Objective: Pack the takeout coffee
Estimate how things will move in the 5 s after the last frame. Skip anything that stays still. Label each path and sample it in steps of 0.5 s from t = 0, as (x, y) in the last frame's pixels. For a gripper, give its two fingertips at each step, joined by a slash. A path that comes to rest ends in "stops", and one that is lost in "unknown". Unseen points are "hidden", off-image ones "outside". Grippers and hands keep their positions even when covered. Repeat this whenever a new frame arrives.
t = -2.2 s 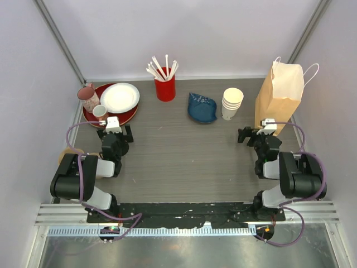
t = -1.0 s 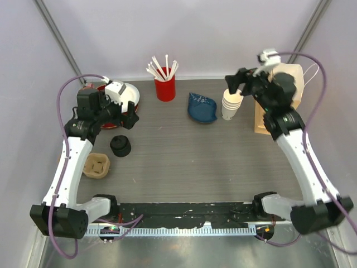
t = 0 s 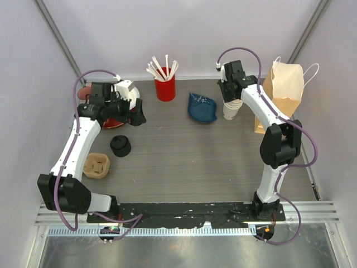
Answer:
white paper cup: (233, 100) (235, 97) (236, 88) (204, 106) (172, 134) (170, 138) (169, 141) stops
white paper cup: (233, 103) (233, 104) (233, 106) (233, 106) (233, 106) (233, 106) (233, 106) (233, 106) (233, 106) (236, 102) (241, 87)
robot's left gripper: (130, 115)/(146, 120) (131, 115)/(147, 121) (132, 115)/(148, 121) (125, 112)/(143, 118) (120, 113)/(138, 118) (118, 113)/(137, 119) (119, 114)/(137, 120) (120, 115)/(138, 121) stops
robot's right gripper: (226, 100)/(228, 99) (227, 99)/(228, 99) (230, 91)/(231, 90) (184, 113)/(184, 112) (167, 142)/(167, 142) (165, 152)/(166, 145) (178, 110)/(189, 97) (220, 100)/(231, 96) (224, 105)/(226, 104) (227, 103)/(228, 103) (234, 87)/(234, 87)

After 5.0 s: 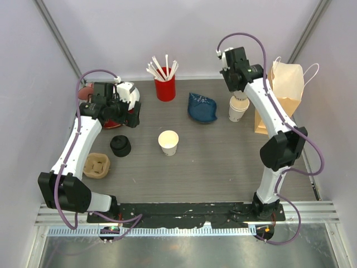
white paper cup: (242, 87) (199, 124) (202, 145) (203, 143) stops
robot's left gripper: (121, 116)/(139, 122) (116, 121)/(134, 128) (110, 131)/(124, 136) (104, 131)/(119, 136) (104, 131)/(118, 136) (103, 132)/(117, 136) (112, 137)/(118, 139) (115, 139)/(115, 139) (113, 135)/(113, 135) stops
robot's right gripper: (234, 87)/(234, 87) (195, 128)/(195, 128) (198, 150)/(198, 150) (198, 149)/(198, 148) (200, 144)/(200, 143) (197, 149)/(202, 141) (195, 145)/(201, 135) (196, 145)/(202, 136) (196, 146)/(202, 136) (196, 146)/(202, 137) (152, 124)/(160, 116)

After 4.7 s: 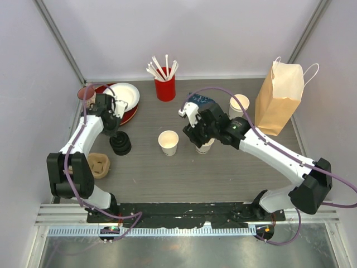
black cup lid: (119, 139) (118, 142) (120, 140) (122, 138) (123, 137) (122, 136) (122, 136) (122, 137) (122, 137) (117, 130) (129, 124)
robot's left gripper: (113, 136)/(113, 136) (112, 139)/(112, 139) (113, 139)/(114, 139) (114, 137)/(114, 137) (115, 134)/(116, 134) (113, 134)/(113, 135) (114, 135)/(114, 135) (114, 135)/(114, 135) (114, 135)/(114, 135) (109, 129)/(109, 129) (123, 119)/(123, 119)
robot's right gripper: (191, 141)/(198, 131) (141, 126)/(149, 118) (140, 129)/(148, 122) (140, 130)/(148, 123) (139, 124)/(145, 120) (135, 132)/(140, 130) (132, 135)/(136, 135) (130, 137)/(134, 137) (129, 142)/(133, 142) (134, 138)/(139, 137) (152, 110)/(158, 108)

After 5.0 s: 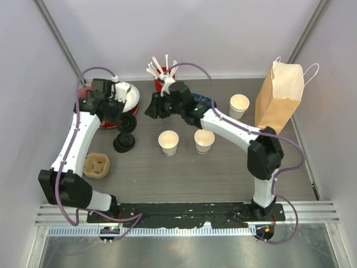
black cup lid: (127, 123) (151, 132) (167, 138) stops
robot's left gripper: (119, 119)/(119, 120) (153, 124)/(153, 124) (163, 129)/(163, 129) (166, 132)/(166, 132) (166, 132)/(166, 133) (163, 131)/(163, 131) (165, 133)/(165, 133) (165, 132)/(165, 132) (165, 132)/(166, 132) (166, 132)/(166, 132) (164, 128)/(167, 132)
robot's right gripper: (147, 113)/(153, 111) (199, 106)/(207, 105) (206, 110)/(214, 109) (207, 112)/(215, 111) (208, 112)/(215, 111) (207, 113)/(215, 112) (207, 113)/(215, 113) (207, 114)/(215, 114) (207, 115)/(215, 114) (206, 115)/(213, 115) (205, 116)/(212, 115)

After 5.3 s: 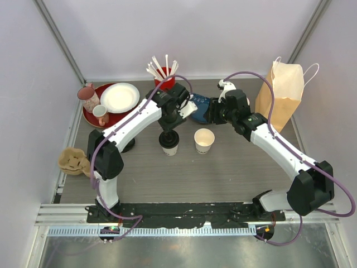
black cup lid: (125, 141) (125, 141) (125, 141) (125, 141) (125, 141) (123, 137) (120, 130) (112, 129) stops
black cup lid: (124, 143) (124, 143) (124, 143) (124, 143) (123, 142) (123, 138) (120, 132) (112, 131) stops
robot's left gripper: (163, 126)/(167, 132) (131, 120)/(134, 123) (131, 138)/(133, 143) (129, 141)/(130, 145) (127, 143)/(128, 146) (127, 143)/(127, 143) (125, 131)/(125, 131) (116, 125)/(116, 125) (117, 129)/(117, 129) (116, 126)/(116, 126) (115, 126)/(115, 126)
robot's right gripper: (205, 116)/(212, 115) (204, 120)/(212, 119) (204, 123)/(212, 122) (204, 125)/(212, 123) (204, 126)/(212, 124) (203, 126)/(211, 125) (198, 127)/(205, 125) (136, 119)/(144, 117) (120, 131)/(125, 130) (119, 133)/(123, 133) (118, 132)/(121, 132)

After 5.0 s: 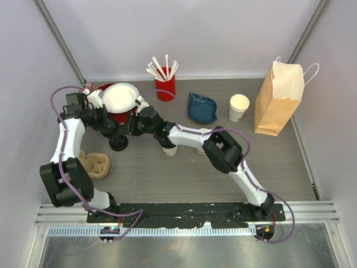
black cup lid: (109, 128) (112, 133) (126, 125) (144, 114) (169, 122) (188, 130) (205, 138) stops
black cup lid: (110, 131) (104, 135) (103, 136) (103, 136) hidden hidden (103, 136) stops
robot's left gripper: (115, 126)/(115, 126) (118, 130)/(118, 130) (117, 128)/(117, 128) (145, 115)/(145, 115) (199, 131)/(199, 131) (209, 138)/(209, 138) (210, 142)/(210, 143) stops
robot's right gripper: (118, 132)/(121, 132) (122, 136)/(124, 136) (126, 134)/(130, 133) (175, 93)/(179, 93) (237, 102)/(243, 104) (244, 108)/(250, 110) stops

